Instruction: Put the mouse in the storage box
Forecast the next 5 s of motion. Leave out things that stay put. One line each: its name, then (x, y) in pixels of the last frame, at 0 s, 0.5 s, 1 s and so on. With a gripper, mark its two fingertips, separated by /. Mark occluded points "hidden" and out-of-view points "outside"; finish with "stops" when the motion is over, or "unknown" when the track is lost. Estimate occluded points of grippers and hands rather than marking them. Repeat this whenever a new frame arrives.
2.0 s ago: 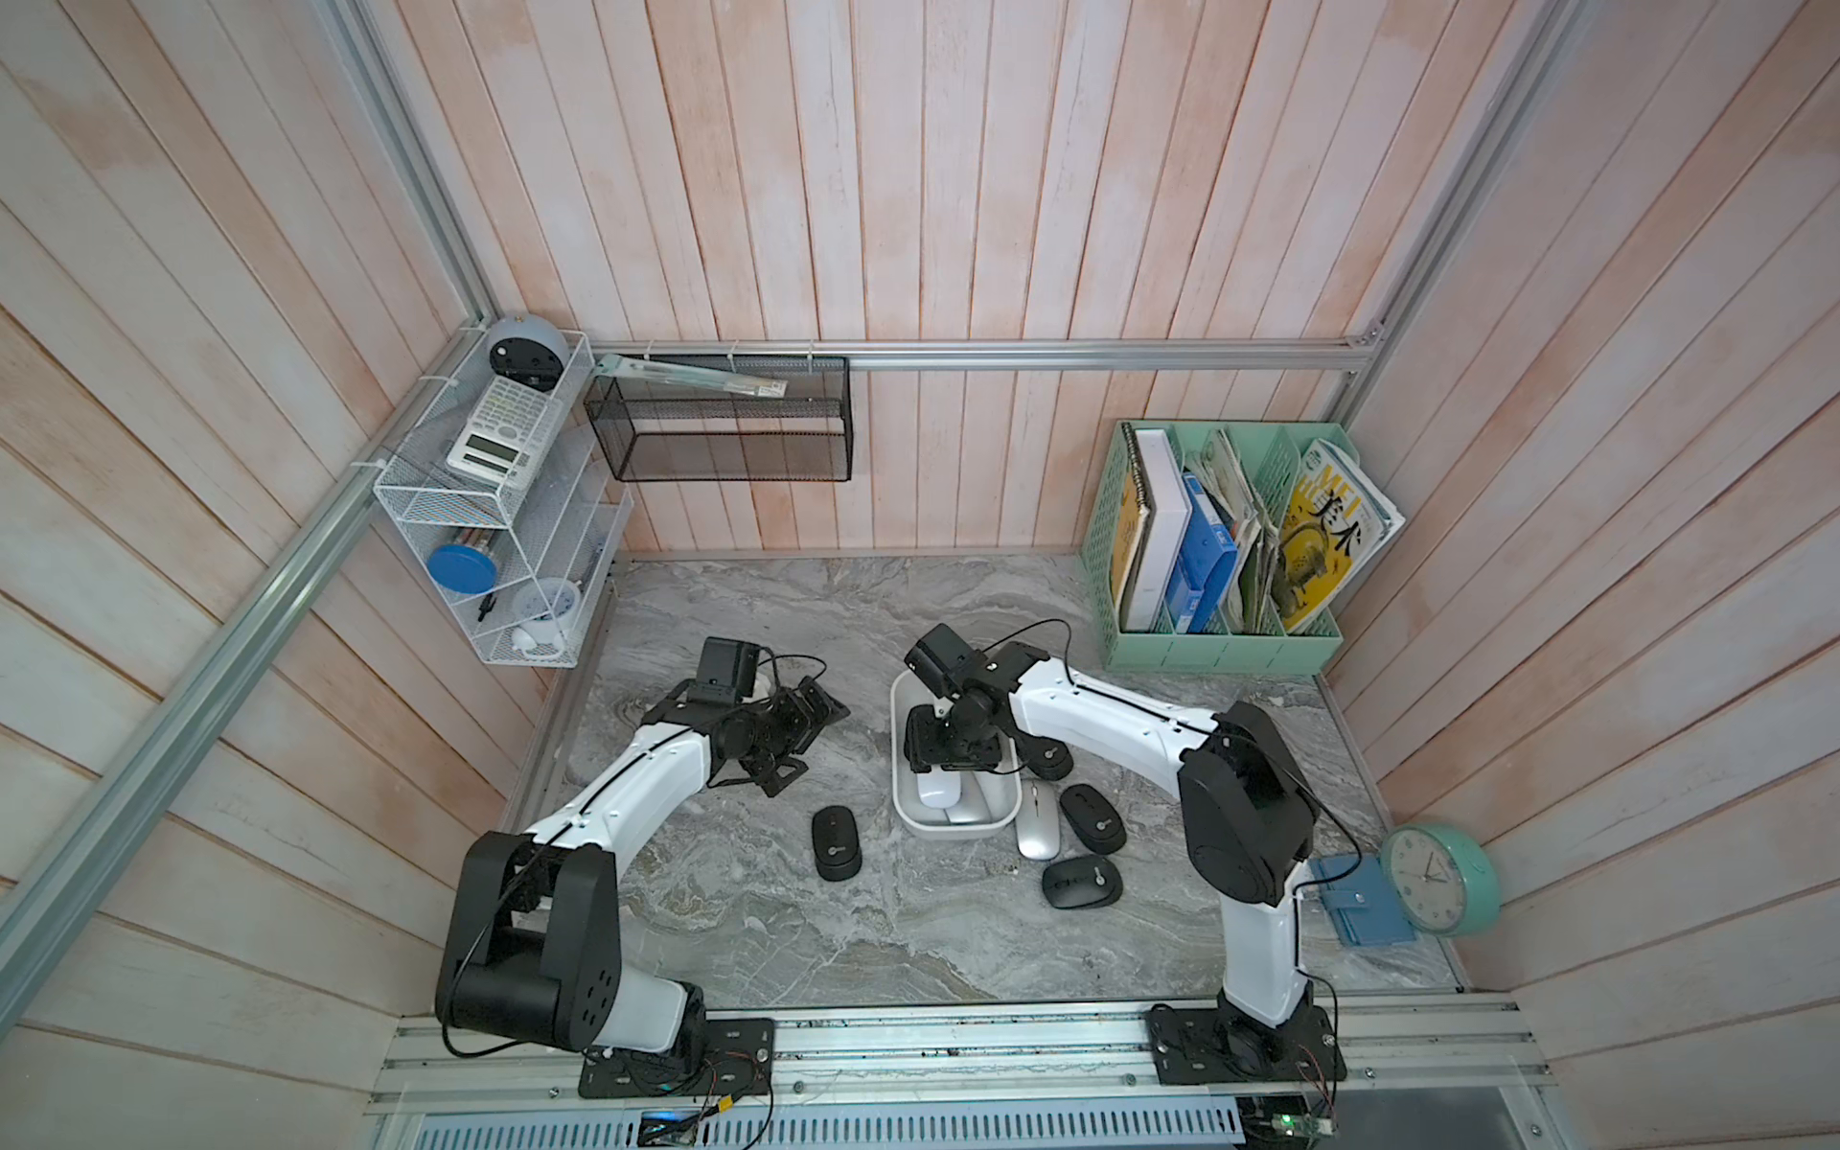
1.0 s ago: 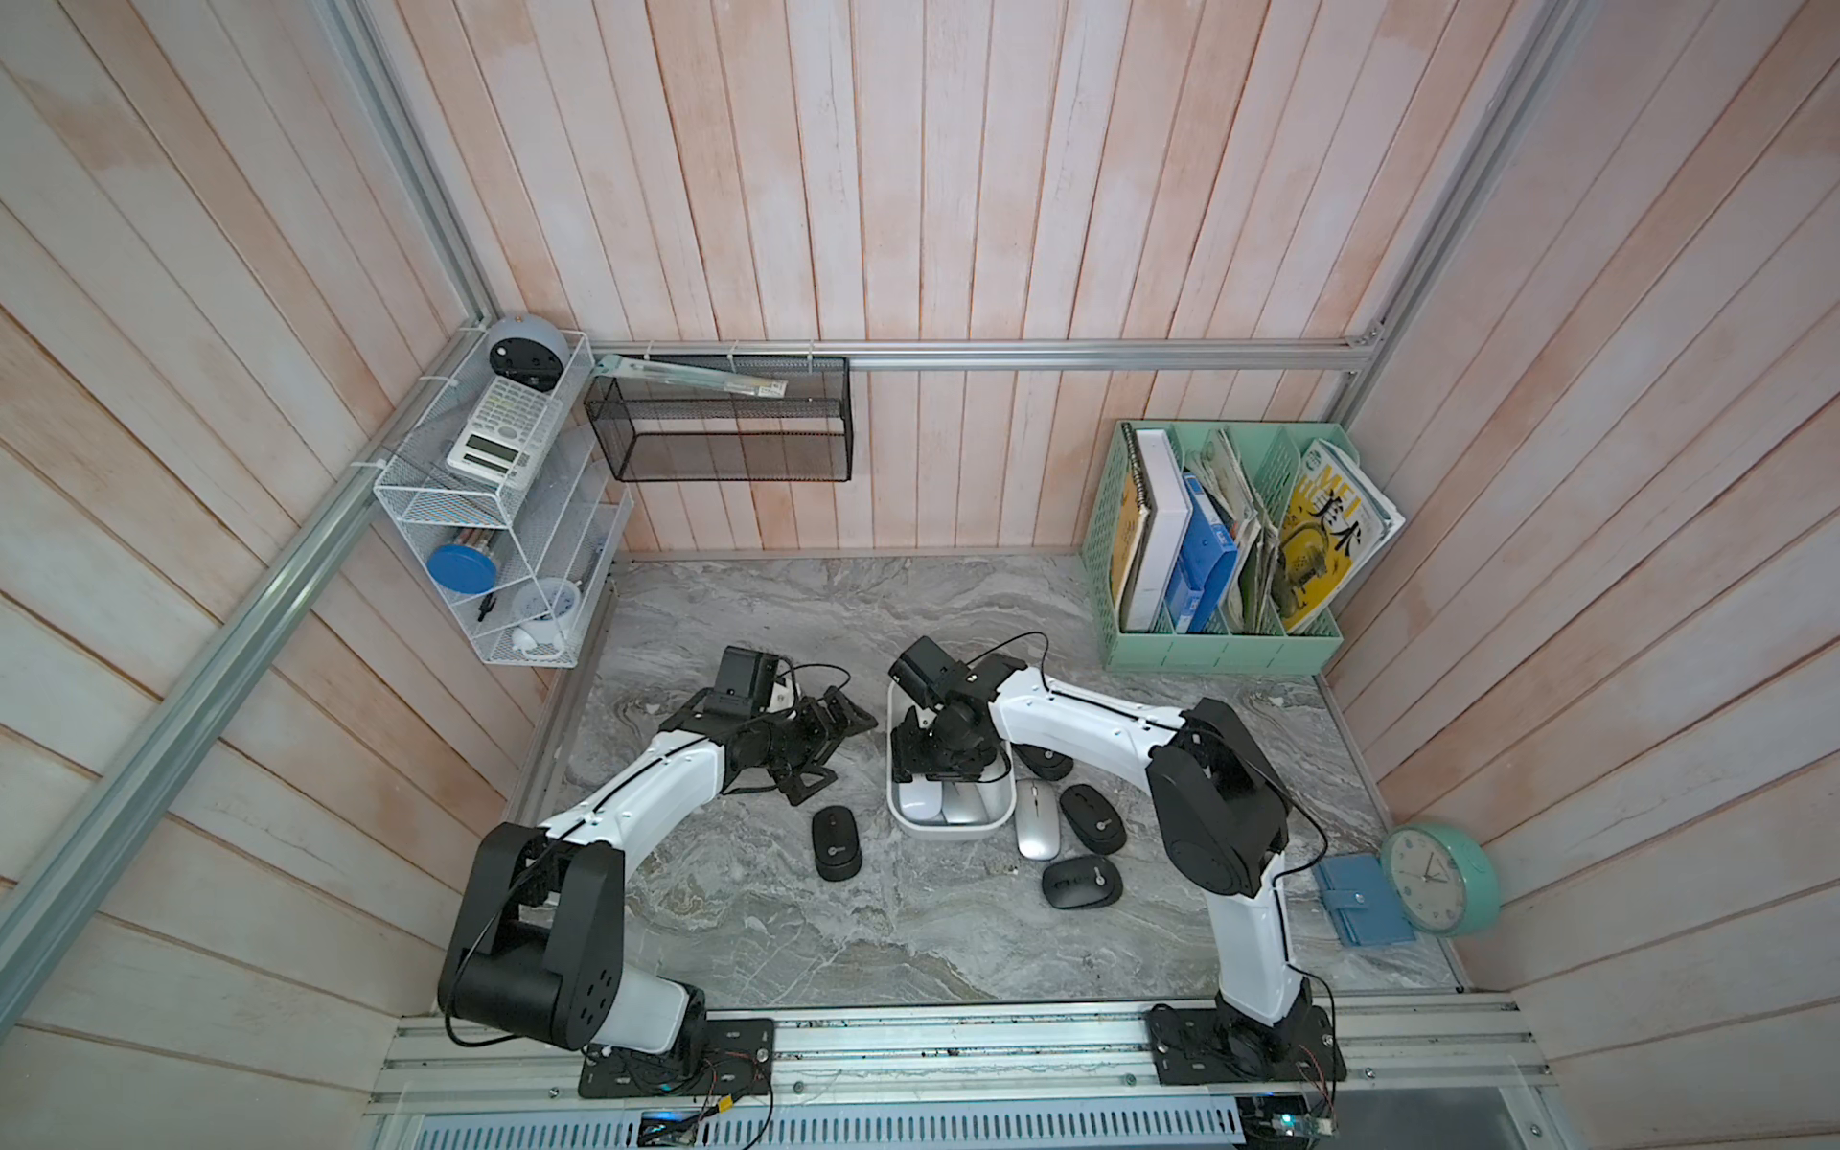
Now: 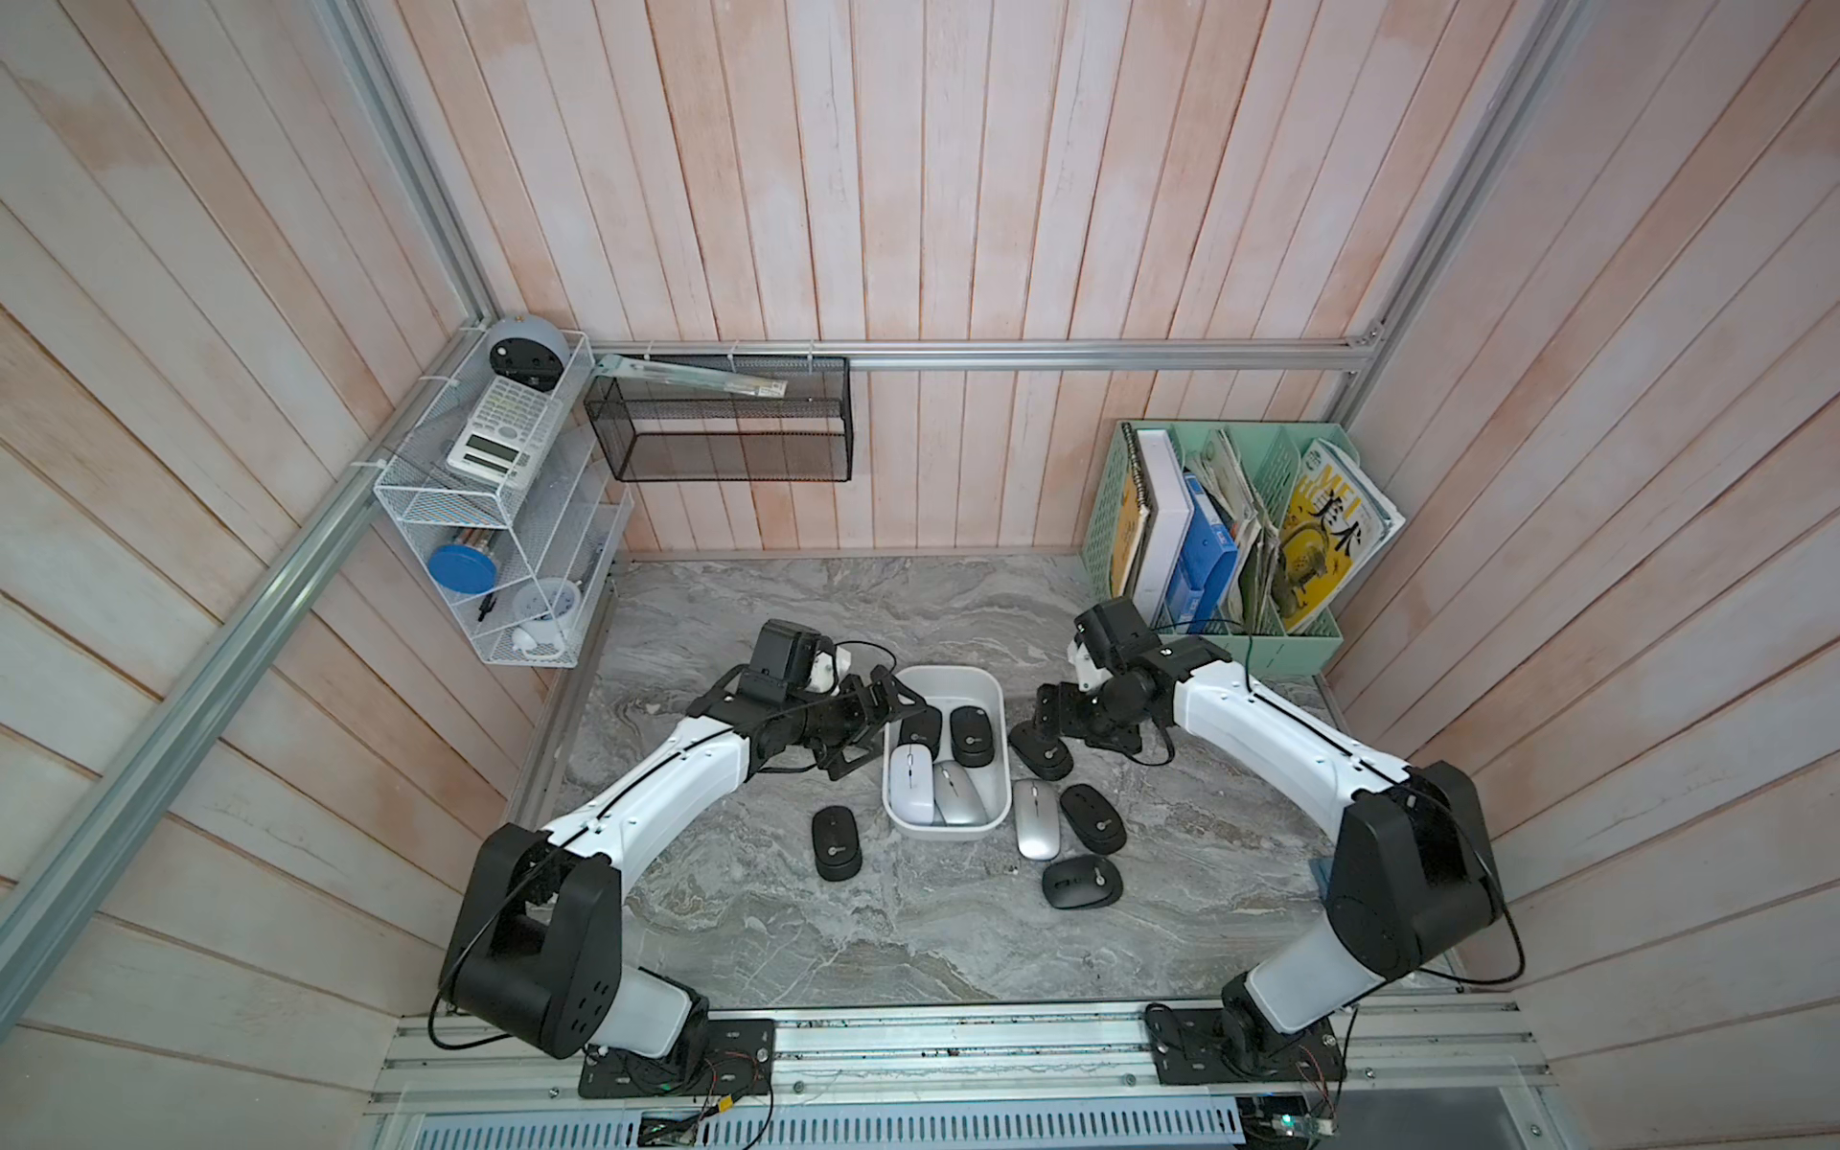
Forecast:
black mouse: (1041, 750) (1041, 750) (1041, 750) (1043, 744) (1045, 737) (1046, 730) (984, 709) (929, 699) stops
robot's left gripper: (881, 750)/(925, 705) (901, 741)/(941, 696) (907, 741)/(946, 696) (913, 745)/(949, 698) (917, 749)/(954, 702) (917, 749)/(954, 703) (883, 743)/(922, 695) (839, 728)/(874, 678) (839, 732)/(874, 681) stops
robot's right gripper: (1030, 731)/(1088, 740) (1028, 763)/(1089, 758) (1017, 760)/(1074, 748) (1024, 765)/(1066, 755) (1023, 762)/(1065, 756) (1030, 744)/(1074, 739) (968, 699)/(1013, 690) (912, 719)/(954, 709) (909, 742)/(950, 732) stops

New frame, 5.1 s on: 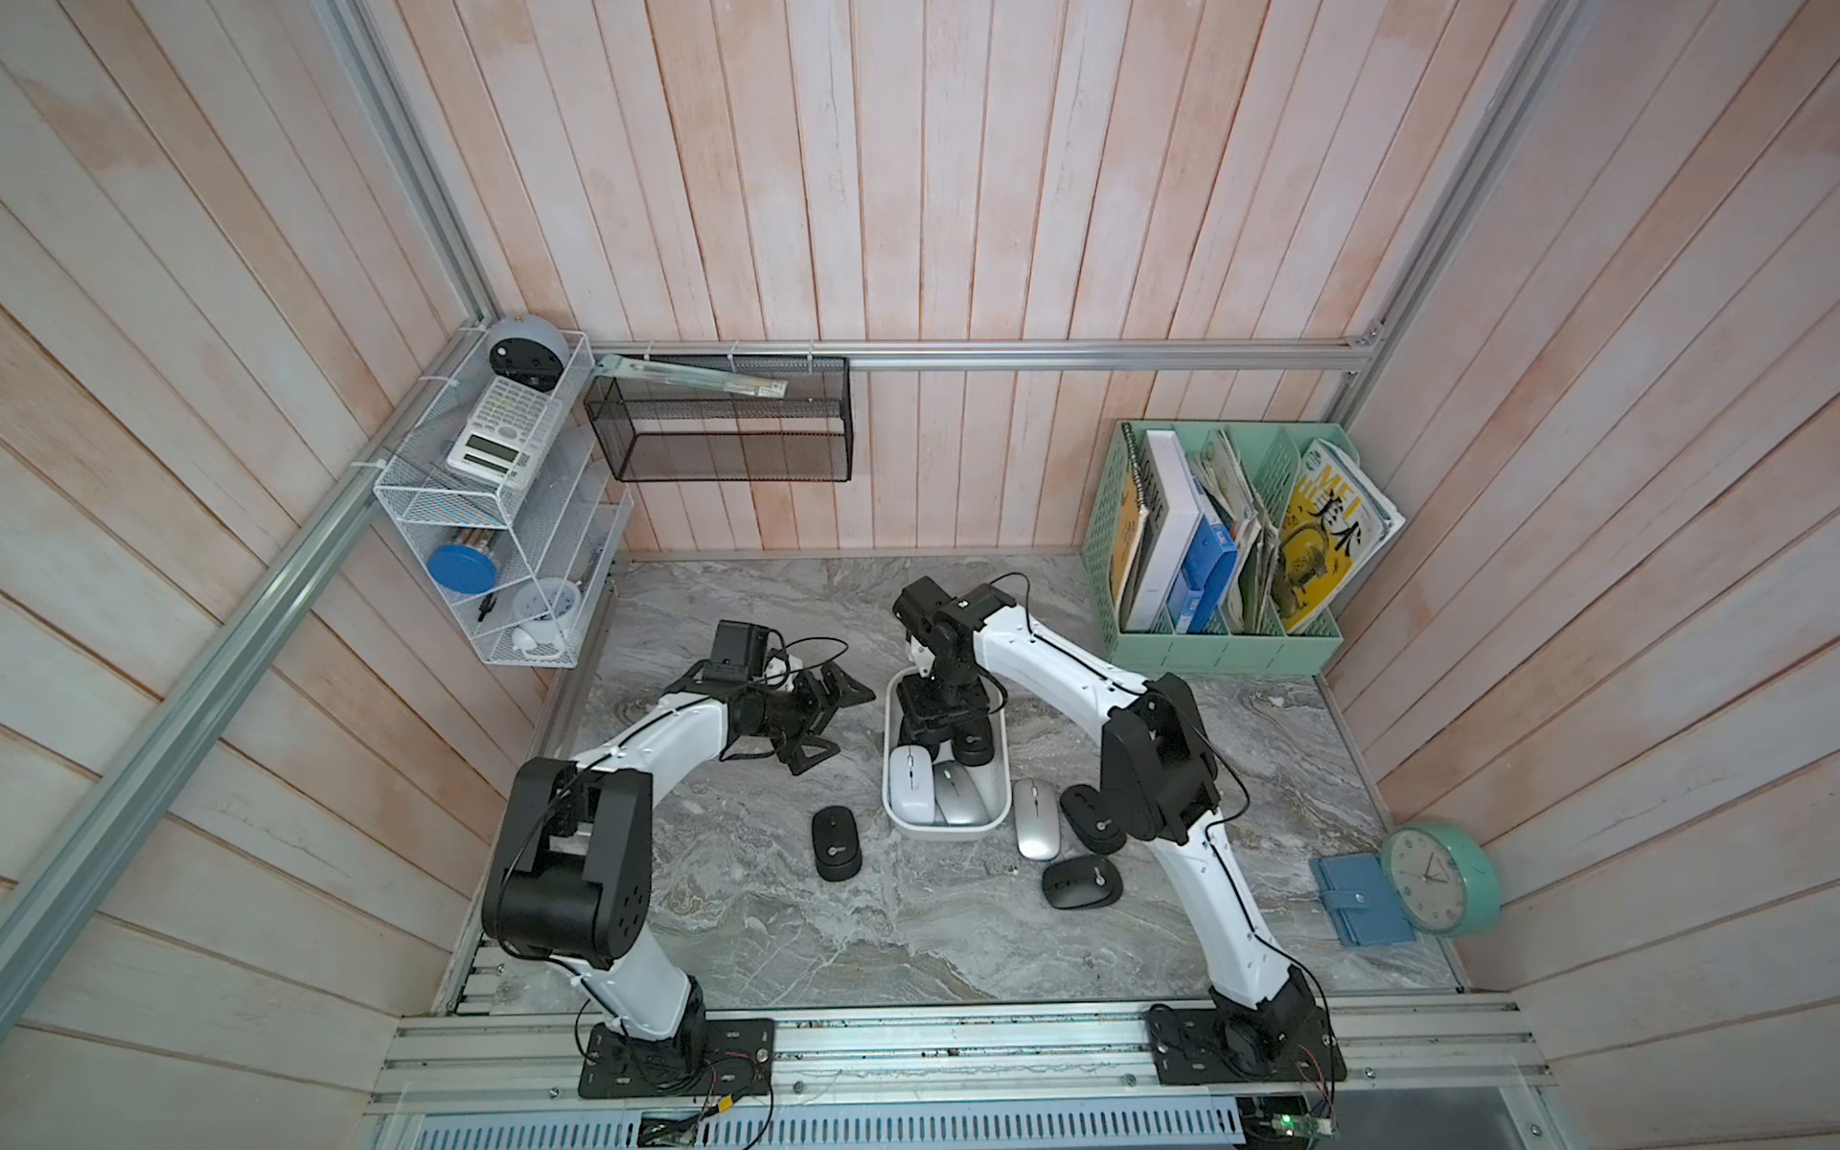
black mouse: (1093, 819) (1093, 819) (1093, 819) (1093, 819) (1093, 819) (1093, 819) (1094, 818) (1095, 812) (1079, 787) (1038, 742) (970, 701)
robot's left gripper: (839, 748)/(874, 697) (838, 751)/(873, 699) (838, 750)/(874, 699) (855, 757)/(896, 708) (904, 768)/(949, 726) (909, 765)/(954, 723) (910, 764)/(955, 722) (911, 766)/(956, 723) (970, 792)/(1020, 754) (946, 760)/(991, 716) (838, 748)/(875, 696)
robot's right gripper: (908, 733)/(949, 724) (908, 734)/(956, 723) (921, 734)/(972, 723) (964, 723)/(1020, 713) (1082, 801)/(1146, 799) (1075, 835)/(1138, 829) (1068, 835)/(1128, 827) (1073, 828)/(1120, 826) (1071, 784)/(1120, 786) (1030, 751)/(1078, 749) (938, 712)/(982, 708)

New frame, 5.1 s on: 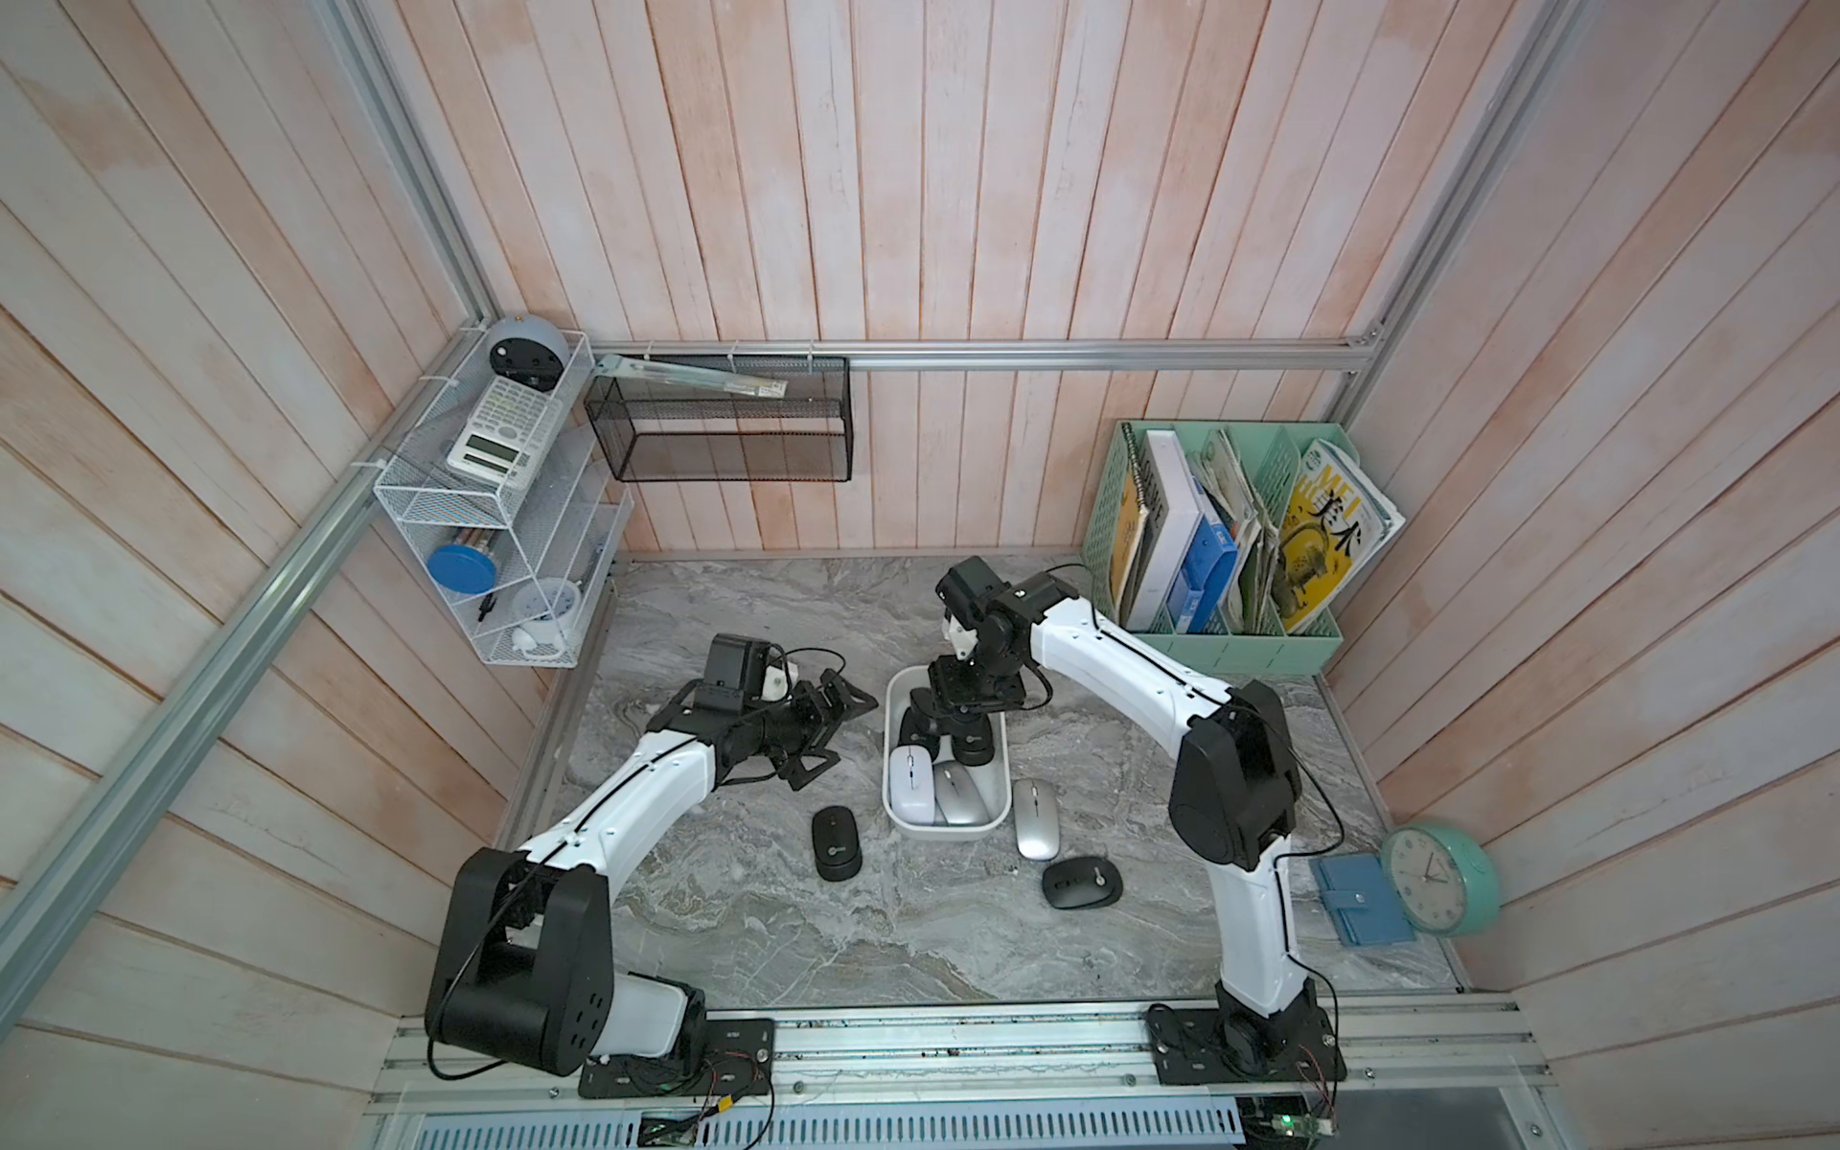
robot's left gripper: (838, 756)/(875, 704) (840, 761)/(878, 709) (841, 763)/(879, 711) (849, 762)/(885, 711) (851, 762)/(887, 712) (858, 765)/(895, 715) (796, 792)/(860, 752) (764, 845)/(841, 825) (791, 859)/(866, 842) (798, 863)/(871, 848) (806, 857)/(864, 845)
robot's right gripper: (933, 714)/(977, 710) (937, 712)/(979, 710) (937, 720)/(979, 719) (934, 716)/(980, 714) (944, 721)/(991, 716) (958, 718)/(1006, 710) (988, 739)/(1040, 728) (974, 785)/(1021, 787) (978, 773)/(1026, 774) stops

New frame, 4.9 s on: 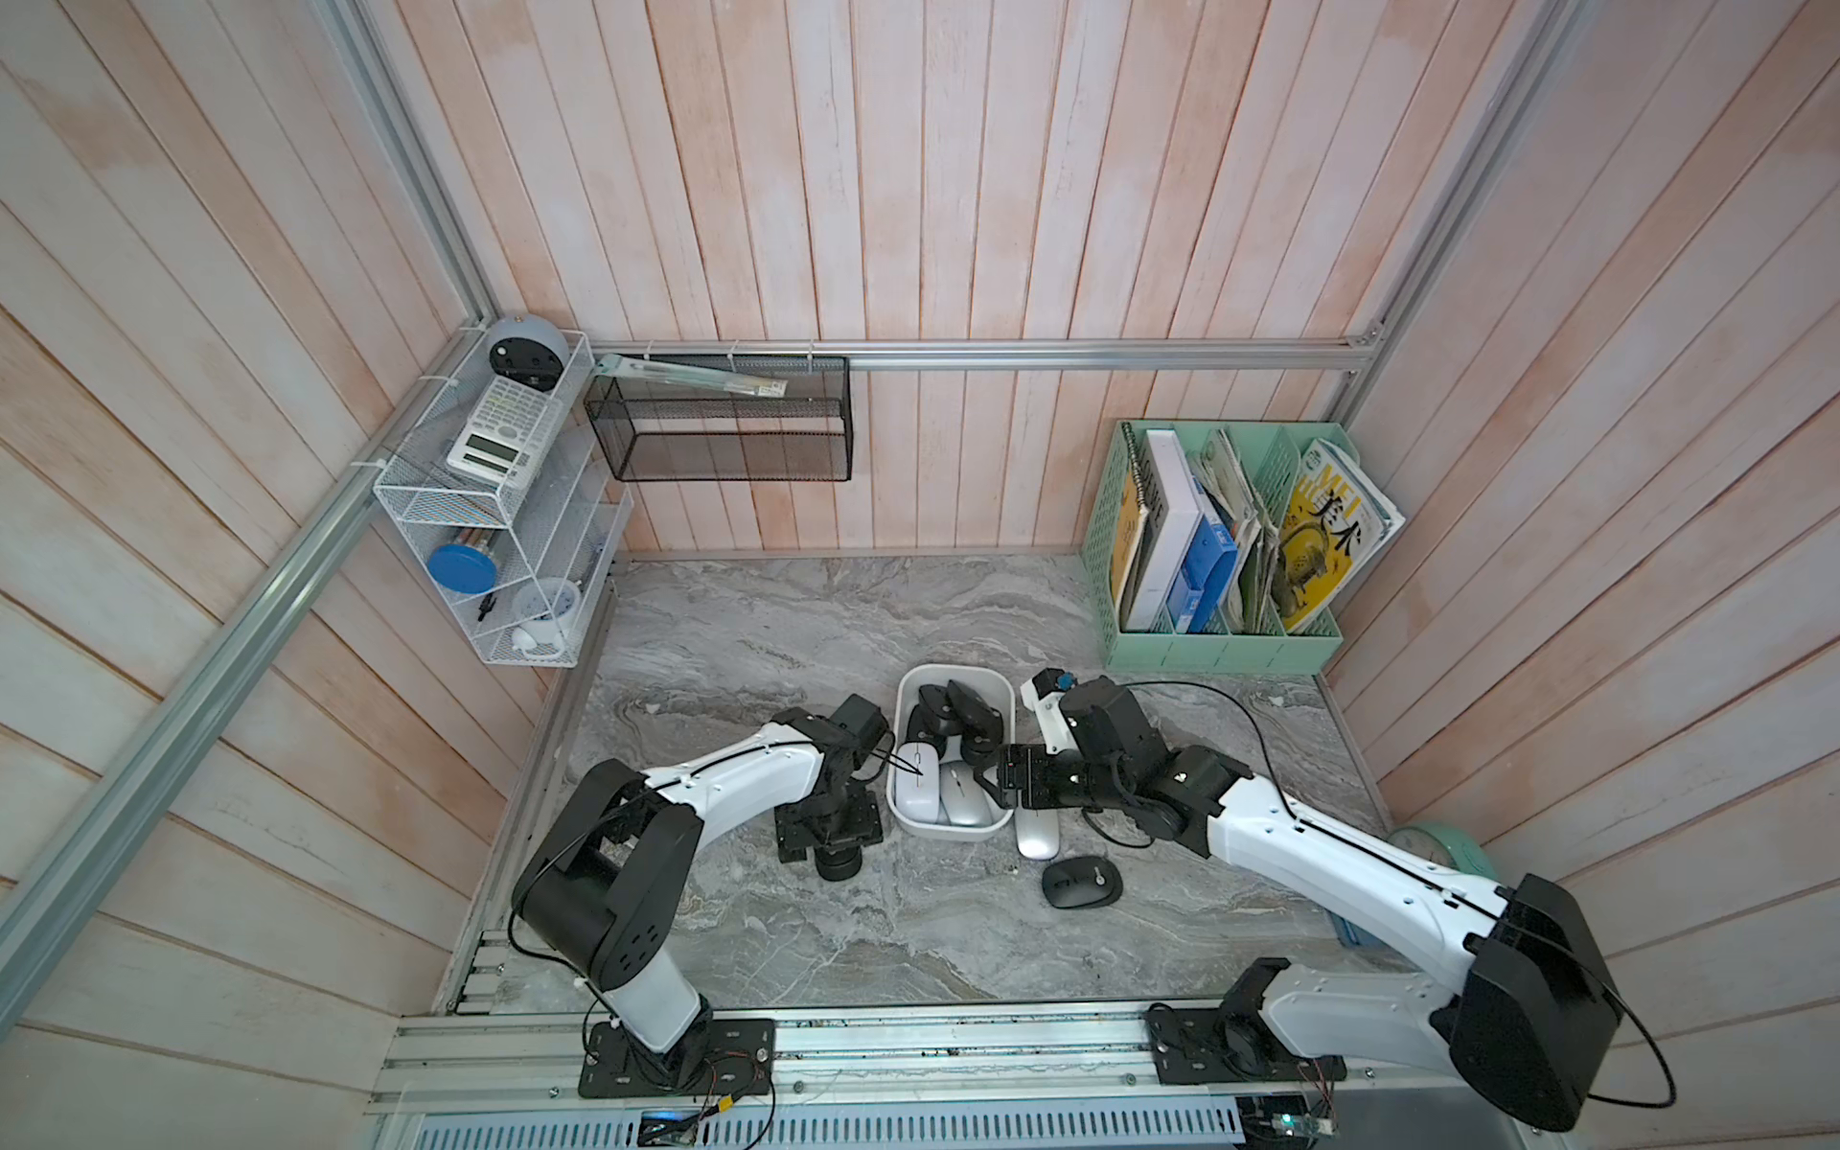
flat black mouse: (837, 842) (831, 845) (805, 799) (914, 746) (971, 754) stops
robot's left gripper: (806, 856)/(865, 844) (809, 857)/(854, 848) (782, 811)/(830, 799) (894, 750)/(941, 741) (958, 767)/(1003, 762) (957, 770)/(1001, 766) (961, 767)/(1005, 764) (944, 776)/(1009, 769) (881, 734)/(949, 709) (814, 751)/(868, 708) (822, 748)/(874, 704)
robot's right gripper: (975, 773)/(1023, 773) (975, 771)/(1020, 770) (970, 764)/(1013, 765) (1017, 740)/(1055, 757) (1050, 754)/(1091, 773) (1052, 766)/(1093, 783) (1052, 770)/(1095, 787) (1054, 775)/(1098, 793) (1028, 805)/(1085, 810) (1014, 841)/(1071, 835) (1020, 845)/(1074, 836)

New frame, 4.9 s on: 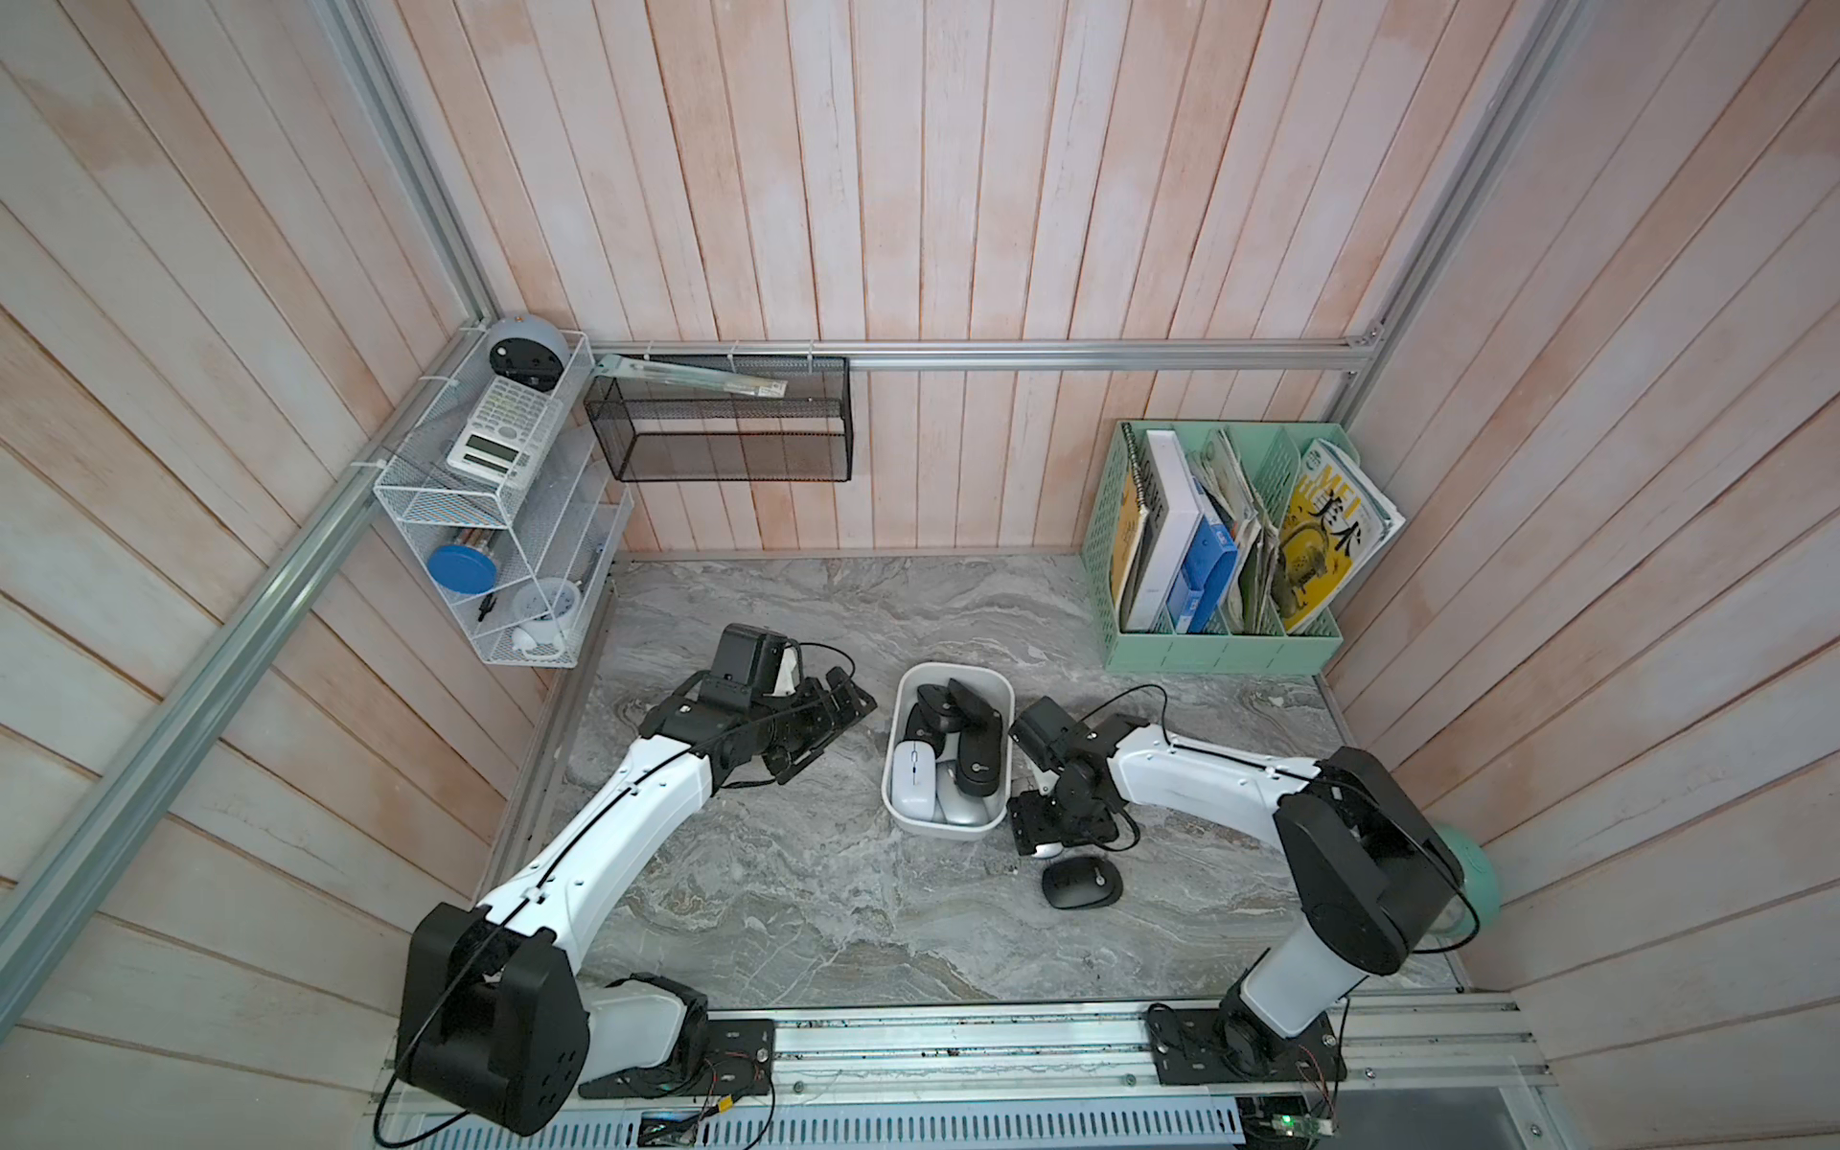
silver mouse: (1041, 816) (1052, 804) (1079, 796) (1081, 793) (1084, 788) hidden (931, 724) (931, 724) (931, 727) (934, 737) (935, 757)
robot's left gripper: (822, 748)/(874, 704) (822, 748)/(874, 704) (828, 752)/(879, 707) (893, 776)/(942, 733) (940, 782)/(990, 742) (918, 756)/(961, 710) (839, 734)/(871, 678) (837, 749)/(870, 693) stops
robot's right gripper: (1018, 846)/(1074, 838) (1039, 828)/(1082, 823) (1056, 824)/(1112, 825) (1052, 810)/(1100, 809) (1057, 806)/(1100, 804) (993, 745)/(1036, 740) (907, 737)/(948, 731) (901, 739)/(941, 734) (904, 741)/(946, 738) (906, 745)/(955, 740) (910, 766)/(953, 760)

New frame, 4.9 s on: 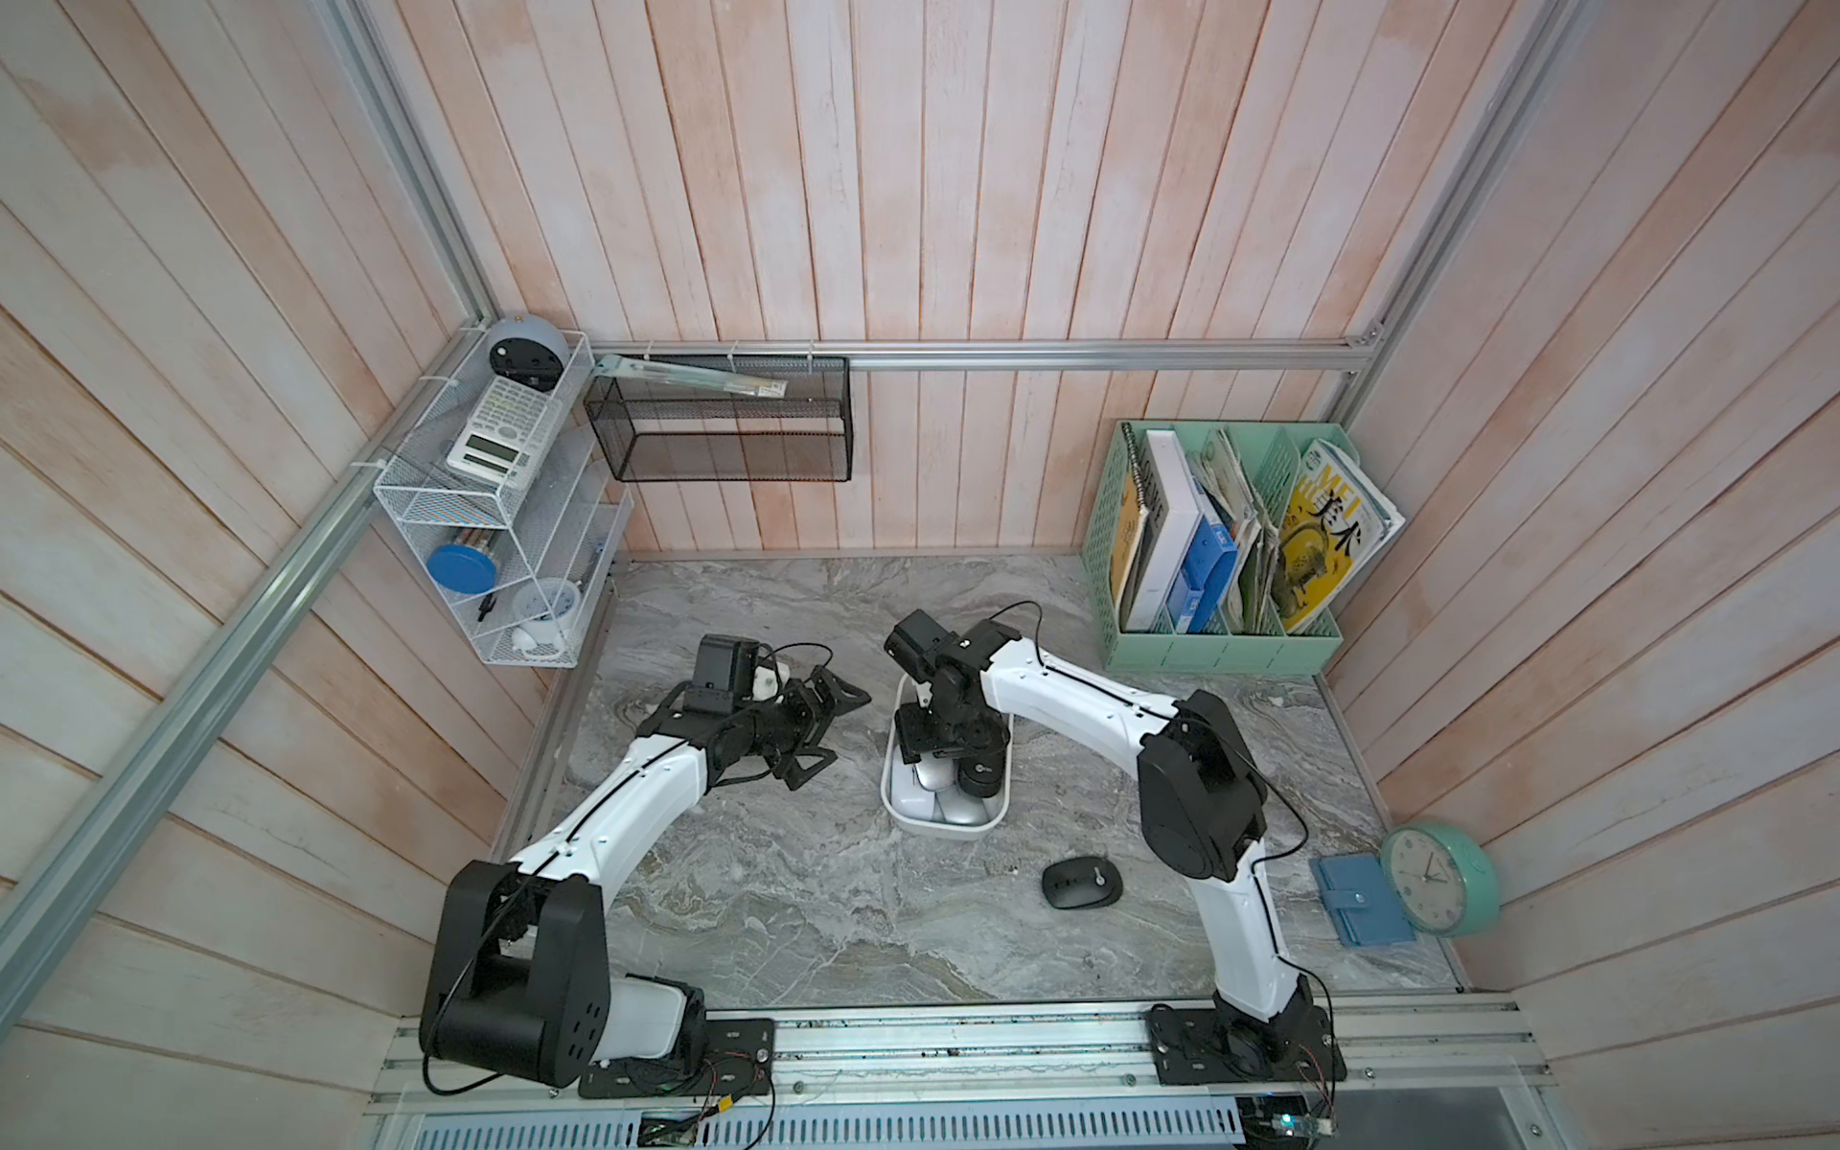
dark grey mouse: (1081, 883) (1081, 883) (1081, 883) (1081, 883) (1080, 879) (1073, 851) (1066, 824) (1064, 820) (1061, 825) stops
robot's left gripper: (835, 755)/(869, 699) (835, 756)/(868, 701) (880, 787)/(925, 739) (889, 791)/(935, 747) (877, 796)/(923, 752) (873, 800)/(920, 756) (871, 804)/(919, 759) (868, 805)/(916, 761) (865, 804)/(914, 760) (885, 813)/(934, 770) (954, 859)/(1002, 817)
robot's right gripper: (907, 759)/(950, 754) (916, 765)/(966, 758) (1028, 817)/(1079, 812) (1070, 927)/(1110, 924) (1045, 925)/(1084, 921) (1024, 867)/(1062, 870) (1019, 792)/(1075, 793) (1055, 786)/(1114, 788) (1039, 782)/(1090, 790) (1039, 817)/(1088, 830) (1028, 826)/(1086, 819)

